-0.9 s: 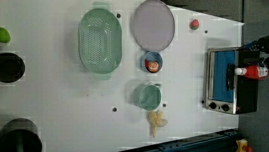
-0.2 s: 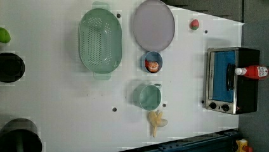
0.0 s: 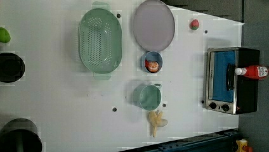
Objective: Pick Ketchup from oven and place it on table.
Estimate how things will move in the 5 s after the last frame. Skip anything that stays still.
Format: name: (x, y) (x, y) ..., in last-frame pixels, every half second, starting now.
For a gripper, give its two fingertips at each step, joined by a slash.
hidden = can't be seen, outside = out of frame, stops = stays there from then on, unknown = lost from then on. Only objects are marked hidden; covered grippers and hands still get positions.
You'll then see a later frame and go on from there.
red ketchup bottle: (253, 72) (253, 72) (253, 72) (253, 72) (253, 74) (255, 71) (264, 71) hidden (251, 49) (207, 66) (181, 76)
black two-finger gripper: outside outside outside (257, 65)/(258, 85) (258, 65)/(258, 84) (258, 64)/(259, 79) (263, 65)/(265, 79) outside (252, 40)/(261, 53) (203, 61)/(213, 71) (177, 71)/(185, 82)

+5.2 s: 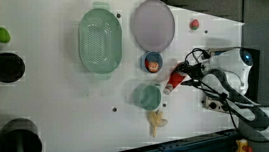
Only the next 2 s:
black two-finger gripper: (174, 71)/(180, 84) (176, 72)/(185, 85) (188, 61)/(200, 75) outside outside

